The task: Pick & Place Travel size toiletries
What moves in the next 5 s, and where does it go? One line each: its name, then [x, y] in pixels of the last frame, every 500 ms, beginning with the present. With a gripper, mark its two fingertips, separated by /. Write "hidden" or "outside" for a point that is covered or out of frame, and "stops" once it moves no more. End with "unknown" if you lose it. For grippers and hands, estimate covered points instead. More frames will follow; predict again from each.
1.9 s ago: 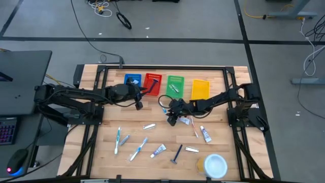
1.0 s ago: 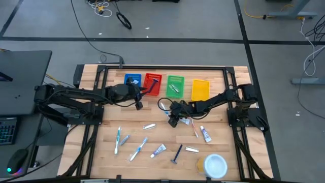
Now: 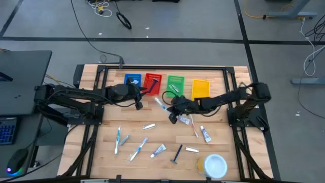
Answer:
white and blue toothbrush: [162, 106] [175, 98] [187, 91] [197, 86] [198, 87] stops
robot's left gripper: [147, 89]/[148, 92] [148, 90]/[149, 93] [148, 90]/[149, 93] [148, 90]/[149, 93] [148, 90]/[149, 93] [148, 90]/[149, 93] [149, 93]/[150, 96] [151, 102]/[151, 104] [152, 118]/[152, 121] [165, 140]/[165, 146] [161, 148]/[163, 154]
robot's right gripper: [167, 109]/[167, 109] [192, 91]/[192, 91] [203, 90]/[203, 90] [200, 90]/[200, 90] [200, 91]/[201, 91] [198, 86]/[200, 84] [182, 84]/[184, 82] [180, 90]/[181, 88] [180, 89]/[181, 87] [176, 83]/[177, 80] [177, 91]/[178, 88]

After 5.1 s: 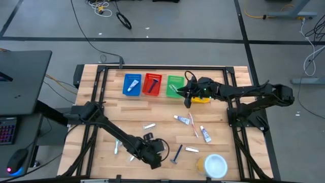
robot's left gripper: [158, 147]/[160, 154] [154, 147]/[156, 153] [154, 148]/[156, 153] [155, 148]/[156, 151] [148, 123]/[149, 125] [140, 97]/[141, 99] [135, 80]/[136, 81] [132, 81]/[133, 82] [130, 85]/[132, 87] [132, 84]/[134, 88] [135, 82]/[137, 86]
robot's right gripper: [177, 93]/[178, 90] [175, 97]/[176, 94] [175, 96]/[176, 93] [175, 96]/[176, 93] [175, 96]/[176, 93] [175, 96]/[176, 94] [175, 97]/[176, 94] [175, 101]/[176, 98] [174, 100]/[175, 97] [176, 98]/[177, 96] [176, 104]/[176, 101]

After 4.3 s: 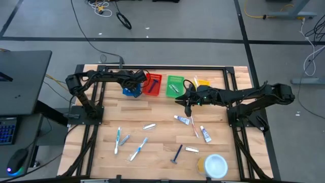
dark blue razor: [177, 154] [177, 154] [177, 154] [177, 154] [177, 154] [177, 154] [175, 150] [166, 130] [156, 92] [152, 80] [152, 82]
robot's left gripper: [131, 84]/[133, 87] [133, 80]/[135, 85] [139, 86]/[141, 90] [145, 91]/[147, 96] [148, 92]/[150, 96] [149, 95]/[151, 99] [149, 98]/[151, 102] [137, 88]/[140, 93] [134, 86]/[137, 90] stops
robot's right gripper: [175, 101]/[176, 99] [176, 102]/[177, 99] [174, 111]/[174, 107] [176, 141]/[173, 136] [177, 154]/[174, 150] [181, 157]/[177, 154] [178, 153]/[176, 152] [166, 133]/[165, 132] [158, 84]/[159, 83] [152, 80]/[153, 80] [153, 83]/[153, 83]

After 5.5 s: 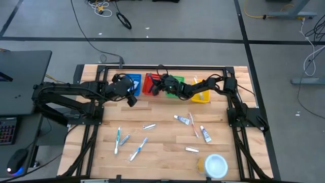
silver nail clipper: [149, 127] [149, 127] [149, 127] [149, 127] [149, 127] [149, 127] [149, 127] [150, 126] [150, 126] [164, 103] [174, 86]
robot's left gripper: [134, 85]/[137, 89] [134, 85]/[137, 89] [134, 85]/[137, 89] [135, 87]/[138, 91] [138, 97]/[141, 101] [141, 99]/[143, 103] stops
robot's right gripper: [153, 81]/[154, 81] [153, 85]/[154, 84] [152, 85]/[154, 83] [152, 94]/[153, 90] [155, 116]/[155, 112] [151, 123]/[150, 119] [152, 127]/[151, 123] [153, 128]/[152, 124] [154, 126]/[153, 125] [167, 105]/[167, 102] [178, 88]/[179, 86]

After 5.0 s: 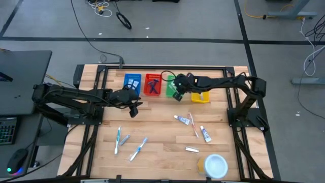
pink and white toothbrush: [193, 125] [193, 125] [193, 125] [193, 125] [193, 125] [193, 125] [193, 125] [194, 125] [196, 121] [201, 99] [202, 87]
small toothpaste tube: [206, 134] [206, 134] [206, 134] [206, 134] [206, 134] [206, 134] [206, 134] [207, 133] [214, 127] stops
robot's right gripper: [178, 88]/[179, 86] [176, 87]/[177, 85] [174, 87]/[176, 84] [166, 93]/[168, 89] [168, 110]/[169, 105] [177, 115]/[180, 111] [190, 123]/[193, 119] [191, 124]/[194, 121] [193, 121]/[194, 120] [192, 93]/[193, 92] [200, 83]/[201, 83]

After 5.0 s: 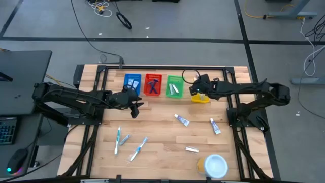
robot's right gripper: [200, 83]/[201, 83] [199, 85]/[200, 84] [197, 85]/[200, 84] [197, 90]/[200, 88] [212, 113]/[214, 111] [186, 111]/[187, 108] [181, 121]/[182, 118] [178, 115]/[179, 112] [178, 116]/[179, 112] [179, 120]/[180, 116] [178, 119]/[180, 115]

